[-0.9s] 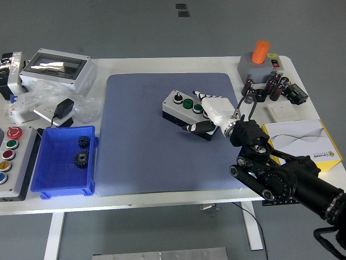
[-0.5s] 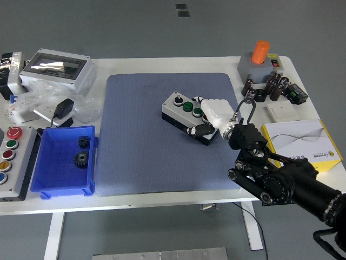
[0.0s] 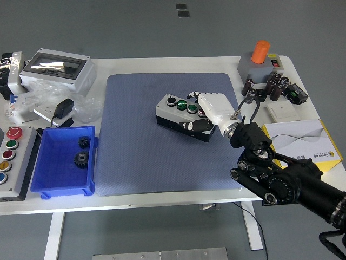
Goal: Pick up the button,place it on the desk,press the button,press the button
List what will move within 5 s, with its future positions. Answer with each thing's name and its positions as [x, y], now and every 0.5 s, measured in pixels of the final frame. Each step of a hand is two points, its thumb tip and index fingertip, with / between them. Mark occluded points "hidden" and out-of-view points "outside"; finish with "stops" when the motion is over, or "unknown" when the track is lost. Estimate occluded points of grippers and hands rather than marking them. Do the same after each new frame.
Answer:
grey push-button control box: [186, 118] [162, 146] [166, 148] stops
white five-fingered robot hand: [179, 124]/[187, 97] [158, 151]/[161, 129] [162, 155]/[166, 134] [166, 154]/[164, 126] [168, 151]/[161, 110] [173, 149]/[164, 100] [185, 145]/[172, 113] [185, 143]/[173, 133] [183, 144]/[174, 139] [180, 121]/[169, 117] [179, 135]/[171, 113]

